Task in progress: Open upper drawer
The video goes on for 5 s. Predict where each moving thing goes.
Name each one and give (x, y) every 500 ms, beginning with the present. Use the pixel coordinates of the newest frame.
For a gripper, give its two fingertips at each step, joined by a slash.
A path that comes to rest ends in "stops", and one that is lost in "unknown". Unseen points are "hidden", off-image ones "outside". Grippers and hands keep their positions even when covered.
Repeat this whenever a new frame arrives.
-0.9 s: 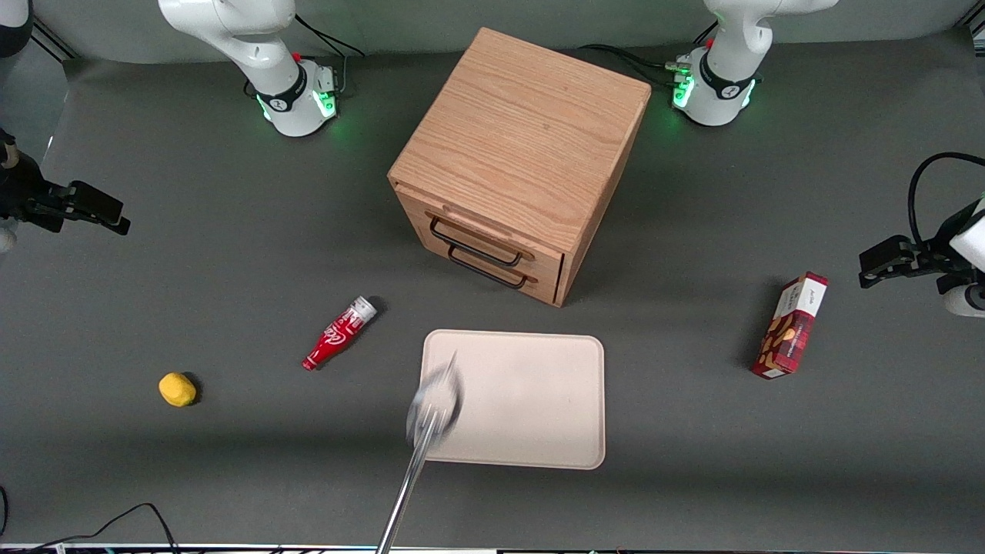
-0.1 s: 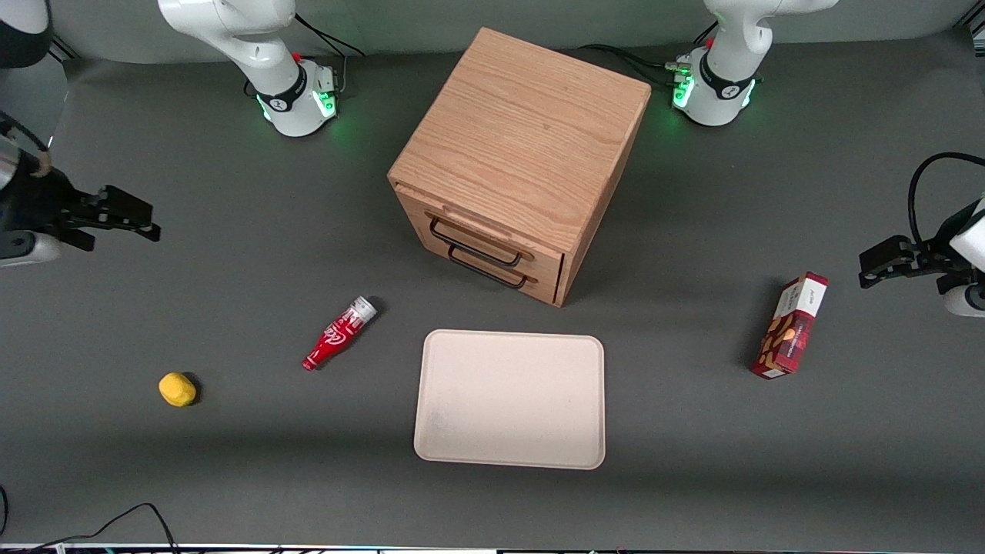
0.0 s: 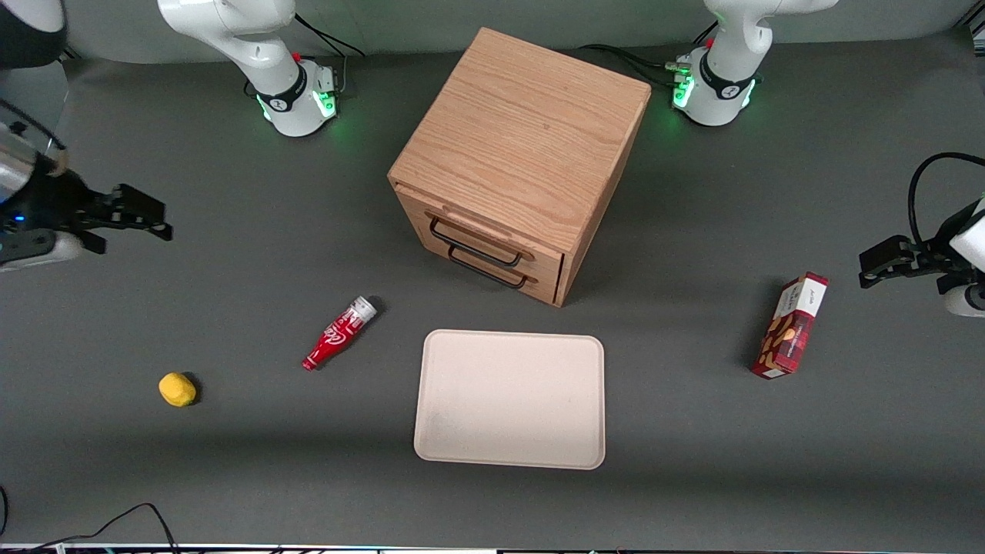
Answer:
wooden upper drawer with black handle: (506, 182) (506, 182) (506, 182) (506, 182) (506, 182) (506, 182) (495, 204) (476, 240) (461, 270) (452, 287) (451, 291)
gripper: (112, 248)/(173, 235) (255, 241)/(312, 210) (345, 270)/(391, 230) (423, 286)/(458, 244) (448, 290)/(476, 246) (452, 288)/(474, 244) (435, 311)/(457, 266) (402, 361)/(427, 314) (379, 395)/(408, 348) (374, 408)/(406, 361) (353, 373)/(397, 329)

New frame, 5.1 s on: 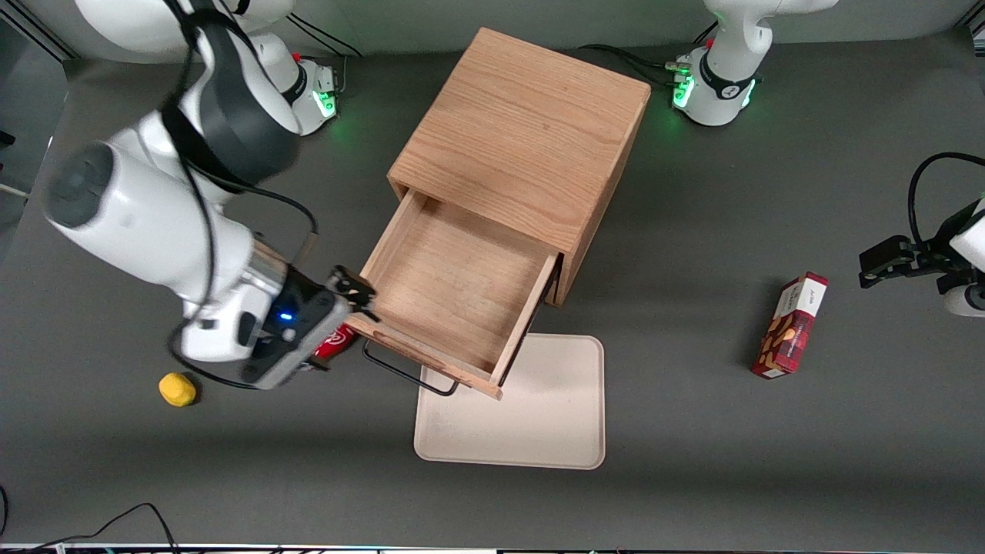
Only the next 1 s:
gripper: (330, 366)/(376, 321) (155, 327)/(217, 294) (128, 272)/(186, 266)

